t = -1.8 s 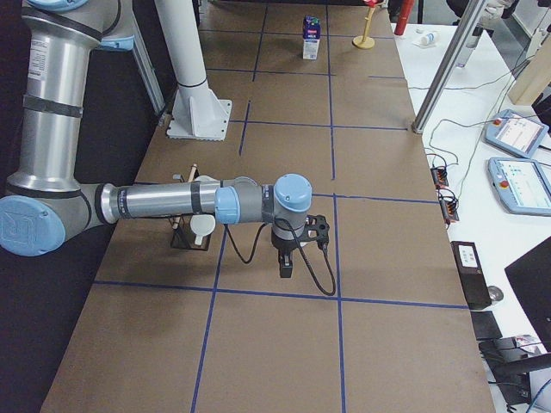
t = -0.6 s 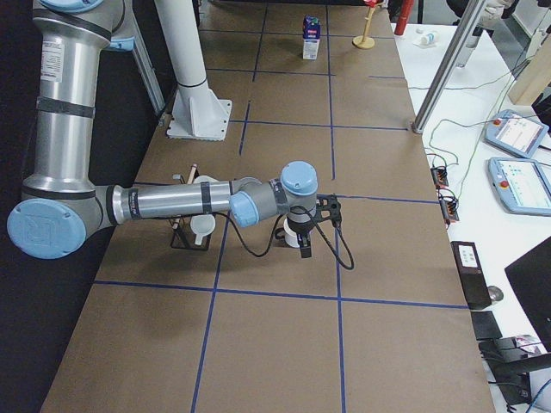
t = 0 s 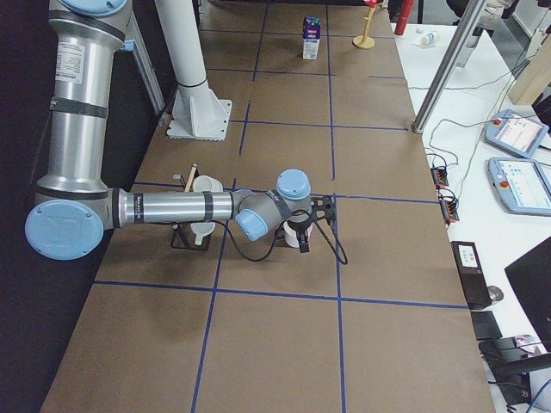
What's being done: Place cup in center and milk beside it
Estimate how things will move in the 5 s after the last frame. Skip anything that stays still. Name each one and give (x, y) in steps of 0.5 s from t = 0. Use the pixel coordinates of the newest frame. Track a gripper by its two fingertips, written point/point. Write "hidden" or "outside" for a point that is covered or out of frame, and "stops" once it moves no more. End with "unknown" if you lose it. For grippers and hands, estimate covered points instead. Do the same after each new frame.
white mug with dark handle: (295, 233) (295, 233) (295, 233) (303, 215) (318, 179) (323, 151) (321, 131) (320, 124) stops
robot's right gripper: (301, 224)/(305, 248) (296, 229)/(300, 251) (297, 238)/(298, 245) (303, 232)/(303, 233) (326, 191)/(326, 192) (324, 145)/(324, 146) (319, 130)/(319, 130) (317, 131)/(317, 131) (316, 130)/(315, 132) (327, 116)/(322, 127) (348, 121)/(346, 137)

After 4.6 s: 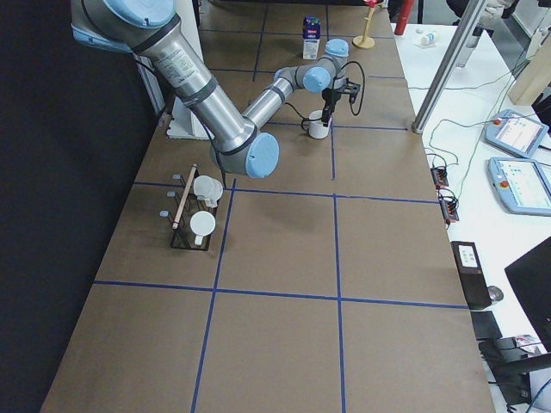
blue and white milk carton: (311, 38) (311, 38) (311, 38) (311, 38) (311, 38) (311, 38) (311, 38) (311, 38) (311, 38) (315, 53) (319, 70)
robot's left gripper: outside outside outside outside outside/(319, 1) (318, 9)/(318, 16) (315, 16)/(315, 24) (312, 23)/(312, 31) (312, 27)/(312, 33) (323, 27)/(323, 31) (331, 39)/(332, 43)
robot's right gripper: (331, 114)/(326, 127) (353, 128)/(352, 145) (360, 180)/(365, 202) (325, 233)/(333, 260) (288, 245)/(292, 273) (285, 244)/(289, 272) stops

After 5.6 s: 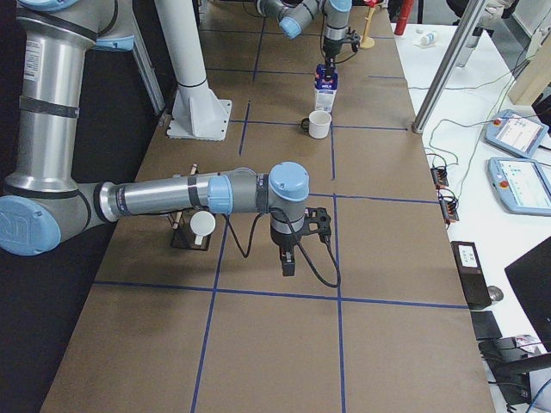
blue and white milk carton: (325, 89) (322, 92) (319, 96) stops
robot's left gripper: (328, 76)/(328, 82) (321, 87)/(321, 92) (321, 86)/(321, 94) (330, 67)/(331, 79) (337, 29)/(334, 39) (330, 3)/(325, 11) outside/(305, 6) outside/(297, 7) outside/(294, 3) stops
robot's right gripper: (283, 244)/(287, 273) (283, 244)/(287, 273) (283, 244)/(287, 273) (283, 245)/(287, 273) (284, 245)/(287, 274) (282, 249)/(285, 278) (278, 252)/(280, 281) stops

